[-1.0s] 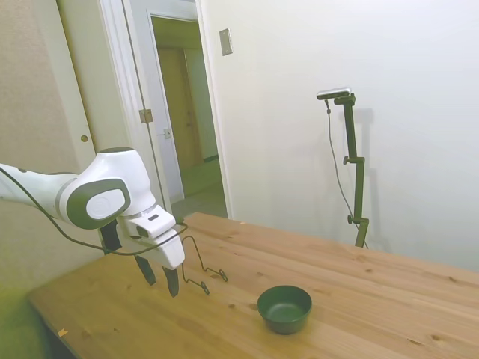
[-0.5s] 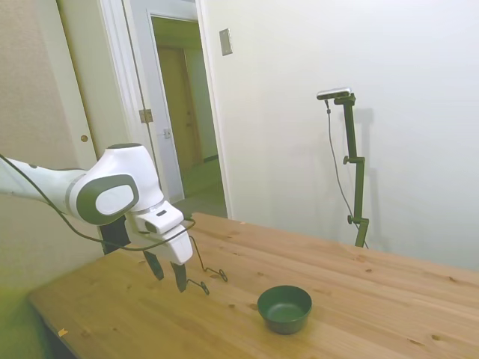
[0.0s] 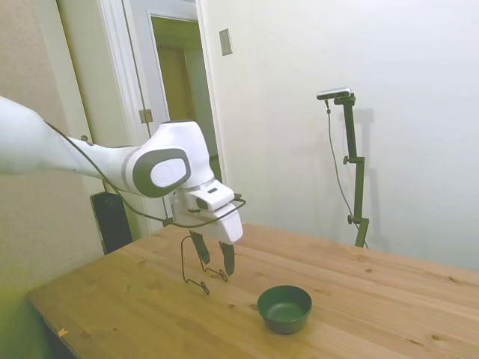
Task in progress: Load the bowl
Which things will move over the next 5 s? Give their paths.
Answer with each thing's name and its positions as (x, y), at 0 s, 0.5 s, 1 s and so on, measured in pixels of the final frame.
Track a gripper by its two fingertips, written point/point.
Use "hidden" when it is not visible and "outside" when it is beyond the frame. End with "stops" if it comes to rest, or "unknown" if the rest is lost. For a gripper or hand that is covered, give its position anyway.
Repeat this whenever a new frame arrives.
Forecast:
dark green bowl: (284, 309) (284, 309) (284, 309) (284, 309) (284, 309) (284, 309) (284, 309) (281, 308) (270, 297) (253, 281) (236, 267)
gripper: (229, 270)/(208, 260) (267, 280)/(245, 271) (279, 287)/(256, 278) (276, 298)/(254, 288) (281, 299)/(260, 292) (273, 300)/(253, 291) (269, 298)/(255, 292) (264, 296)/(260, 294) (259, 291)/(259, 291) (228, 256)/(228, 256) (210, 238)/(210, 238)

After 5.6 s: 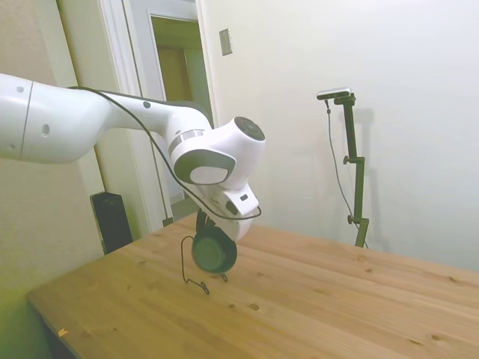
dark green bowl: (214, 250) (209, 249) (206, 252) (200, 253) (198, 253) (200, 260) stops
gripper: (201, 233)/(201, 233) (198, 231)/(198, 231) (199, 236)/(199, 236) (192, 234)/(192, 234) (189, 236)/(189, 236) (193, 246)/(193, 246) (193, 245)/(193, 245) (193, 245)/(193, 245) (194, 249)/(190, 243) (195, 246)/(186, 230) (201, 239)/(187, 223)

